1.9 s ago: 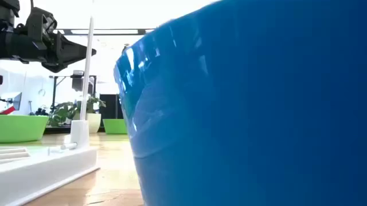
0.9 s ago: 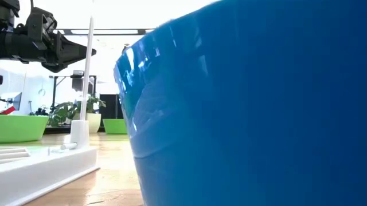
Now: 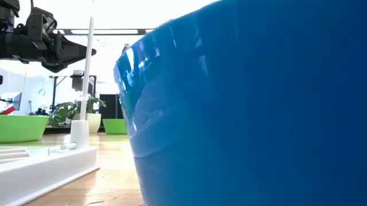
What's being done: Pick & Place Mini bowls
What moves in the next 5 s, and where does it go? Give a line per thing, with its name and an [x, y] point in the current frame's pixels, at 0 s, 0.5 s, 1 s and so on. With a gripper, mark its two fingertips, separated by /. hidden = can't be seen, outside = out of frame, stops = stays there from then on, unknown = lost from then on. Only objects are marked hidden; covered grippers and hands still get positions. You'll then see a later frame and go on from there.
left gripper: [96, 52]/[95, 52] [96, 52]/[95, 52] [96, 52]/[95, 52] [96, 52]/[95, 52] [96, 52]/[95, 52] [96, 52]/[95, 52] [96, 49]/[95, 50] [93, 48]/[92, 49] [89, 55]/[88, 56] [60, 65]/[62, 64] [54, 67]/[56, 66]

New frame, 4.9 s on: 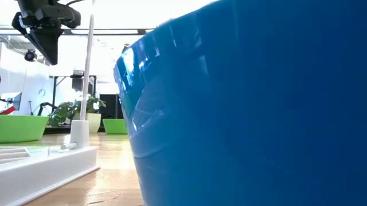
green bowl: [14, 128] [14, 128] [14, 128] [14, 128] [13, 128] [22, 128] [29, 111] [15, 89] hidden hidden hidden
left gripper: [54, 65]/[56, 64] [54, 75]/[56, 74] [43, 104]/[46, 103] [39, 114]/[43, 113] [38, 124]/[40, 122] [29, 128]/[32, 126] [37, 102]/[38, 100] [8, 74]/[11, 72] outside outside outside

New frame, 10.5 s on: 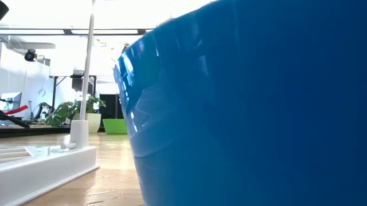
left gripper: outside outside outside [38, 58]/[41, 55] [68, 36]/[69, 33] [93, 18]/[92, 15] [95, 16]/[95, 13] [95, 17]/[95, 13] [95, 17]/[95, 14] [94, 21]/[95, 18] [94, 27]/[96, 23]

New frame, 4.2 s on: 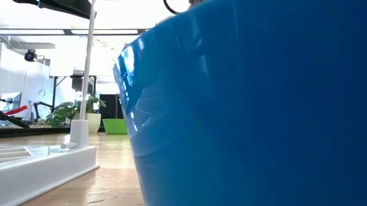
left gripper: [95, 18]/[95, 14] [94, 23]/[95, 20] [94, 29]/[96, 26] [95, 40]/[98, 37] [101, 70]/[107, 68] [105, 86]/[111, 84] [108, 96]/[114, 93] [112, 111]/[120, 108] [114, 120]/[124, 117] [116, 125]/[128, 120] [115, 130]/[126, 124]

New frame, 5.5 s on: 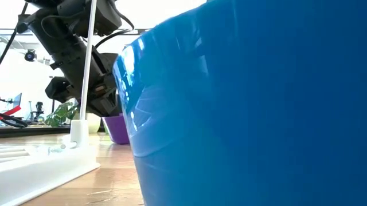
purple bowl: [135, 129] [127, 122] [104, 94] [67, 73] [13, 72] hidden hidden hidden hidden hidden hidden
left gripper: [112, 126]/[118, 124] [110, 116]/[114, 114] [90, 85]/[94, 83] [62, 63]/[68, 61] [25, 61]/[31, 59] outside outside outside outside outside outside

